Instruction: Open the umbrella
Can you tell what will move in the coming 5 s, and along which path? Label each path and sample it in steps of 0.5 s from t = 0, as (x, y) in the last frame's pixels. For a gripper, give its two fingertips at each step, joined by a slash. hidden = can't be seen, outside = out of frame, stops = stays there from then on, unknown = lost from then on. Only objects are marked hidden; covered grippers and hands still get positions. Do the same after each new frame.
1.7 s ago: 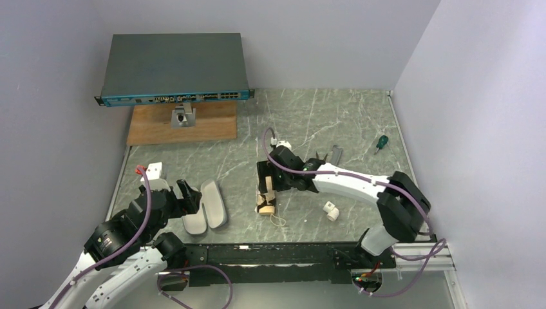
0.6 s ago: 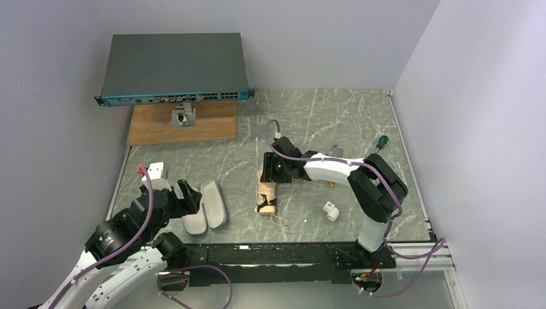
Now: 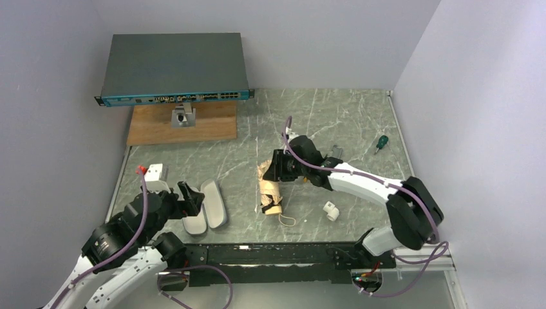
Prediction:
beige and black folding umbrella: (270, 187) (268, 177) (268, 171) (271, 173) (272, 172) (272, 166) (278, 170) (282, 173) (283, 176) (281, 182) (279, 184)
robot's left gripper: (179, 195)/(203, 194) (219, 188)/(233, 199) (252, 184)/(253, 202) (271, 188)/(271, 204) (277, 194)/(277, 195) (270, 183)/(271, 184) (273, 186)/(276, 188) (278, 190)/(281, 192) (268, 184)/(287, 197) (253, 182)/(268, 202) (271, 189)/(279, 208)
robot's right gripper: (265, 177)/(272, 177) (263, 167)/(268, 165) (266, 158)/(268, 156) (269, 161)/(268, 159) (277, 164)/(276, 161) (279, 166)/(286, 157) (277, 157)/(291, 154) (275, 155)/(290, 155) (277, 157)/(281, 157) (274, 169)/(277, 166) (272, 170)/(273, 166)

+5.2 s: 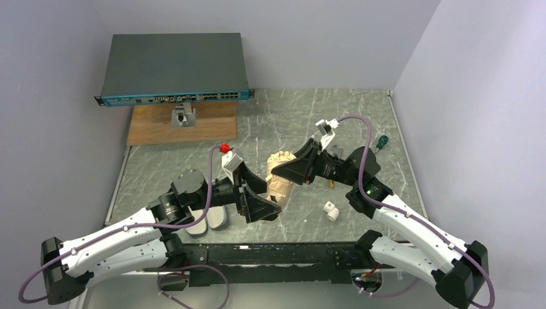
beige and black folding umbrella: (279, 184) (278, 184) (274, 186) (263, 187) (247, 184) (248, 181) stops
robot's left gripper: (275, 189)/(281, 207) (277, 190)/(282, 202) (280, 195)/(281, 196) (256, 195)/(260, 197) (240, 191)/(246, 193) (241, 186)/(247, 188) (246, 186)/(251, 187) stops
robot's right gripper: (272, 169)/(273, 165) (272, 168)/(273, 164) (272, 170)/(274, 159) (287, 161)/(303, 158) (290, 168)/(309, 168) (284, 164)/(302, 169) (262, 177)/(277, 179) (255, 176)/(268, 177) (254, 177)/(263, 178) (258, 178)/(259, 178) (260, 179)/(260, 179)

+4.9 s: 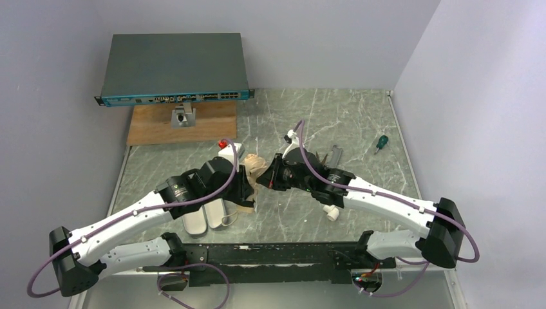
beige and black folding umbrella: (251, 182) (253, 180) (253, 179) (263, 179) (267, 180) (265, 191) (265, 198) (269, 195) (273, 193) (276, 195) (281, 190)
robot's left gripper: (246, 189)/(252, 190) (247, 186)/(253, 187) (248, 185)/(254, 186) (257, 189)/(262, 191) (261, 190)/(265, 194) (257, 208)/(261, 211) (256, 205)/(261, 209) (263, 200)/(267, 203) (267, 200)/(271, 204) (254, 190)/(272, 201) (251, 179)/(269, 188)
robot's right gripper: (259, 179)/(259, 180) (269, 180)/(269, 180) (274, 181)/(274, 181) (276, 162)/(277, 162) (281, 155)/(282, 155) (299, 129)/(299, 129) (288, 155)/(309, 147) (276, 183)/(292, 177) (267, 177)/(281, 174) (273, 178)/(278, 176) (278, 178)/(283, 175)

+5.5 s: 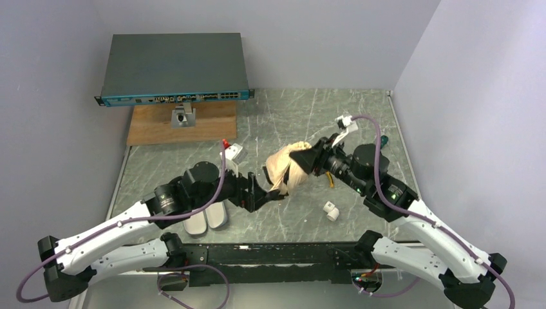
beige and black folding umbrella: (287, 169) (289, 166) (289, 168) (289, 171) (292, 168) (302, 159) (308, 157) (319, 147) (296, 156) (287, 157) (294, 153)
robot's left gripper: (253, 184)/(272, 196) (258, 195)/(274, 213) (268, 190)/(280, 211) (274, 188)/(284, 204) (276, 189)/(285, 201) (268, 194)/(276, 206) (248, 210)/(256, 220) (241, 206)/(259, 223) (277, 186)/(295, 203) (279, 196)/(279, 197) (284, 195)/(285, 196)
robot's right gripper: (292, 153)/(298, 150) (295, 146)/(303, 147) (293, 150)/(300, 151) (293, 152)/(300, 153) (298, 150)/(304, 151) (314, 135)/(322, 136) (323, 131)/(332, 133) (331, 120)/(341, 121) (301, 130)/(310, 130) (290, 131)/(299, 131) (295, 127)/(321, 129)

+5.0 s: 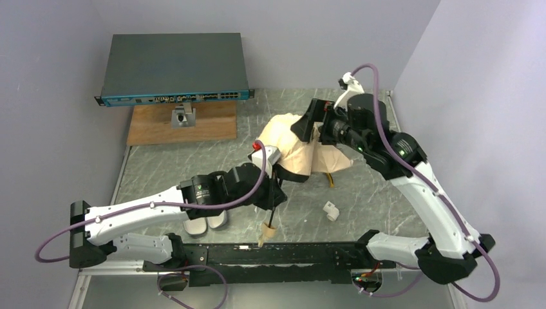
beige and black folding umbrella: (295, 154) (283, 148) (286, 145) (285, 138) (296, 143) (302, 142) (304, 138) (303, 138) (302, 137) (300, 126) (304, 120)
robot's left gripper: (284, 196)/(285, 196) (281, 190)/(281, 190) (288, 189)/(289, 189) (294, 187)/(294, 187) (295, 192)/(296, 192) (303, 182)/(304, 181) (306, 179)/(306, 179) (306, 179)/(306, 179) (305, 177)/(305, 177) (307, 168)/(308, 168) (312, 161)/(313, 161)
robot's right gripper: (293, 126)/(318, 128) (315, 147)/(329, 149) (288, 165)/(294, 167) (290, 125)/(299, 128) (298, 102)/(317, 107) (319, 156)/(328, 157) (303, 159)/(308, 161) (294, 154)/(298, 156) (290, 151)/(291, 152) (291, 140)/(292, 141) (300, 131)/(302, 132)

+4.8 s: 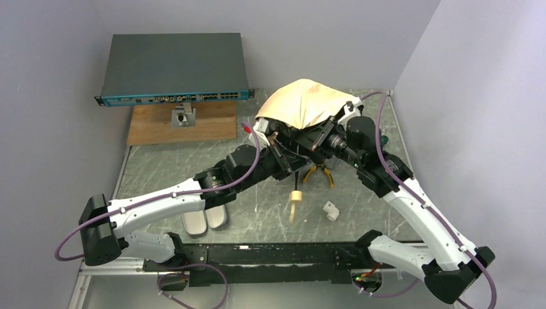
beige and black folding umbrella: (306, 121) (304, 120) (356, 169) (337, 143) (320, 124) (271, 109) (253, 95) (227, 86) (177, 101) (206, 114) (289, 134)
robot's left gripper: (311, 164)/(311, 164) (314, 155)/(315, 155) (327, 228)/(328, 228) (319, 184)/(319, 184) (308, 161)/(309, 161) (242, 147)/(243, 147) (215, 142)/(216, 142) (224, 156)/(226, 156) (166, 146)/(169, 144) (187, 145)/(189, 144) (262, 149)/(263, 149)
robot's right gripper: (298, 135)/(300, 136) (306, 125)/(307, 126) (380, 54)/(381, 57) (358, 67)/(377, 83) (359, 97)/(384, 109) (341, 106)/(364, 113) (326, 99)/(337, 107) (383, 92)/(405, 80) (438, 118)/(464, 96) (352, 114)/(365, 110) (333, 129)/(339, 132)

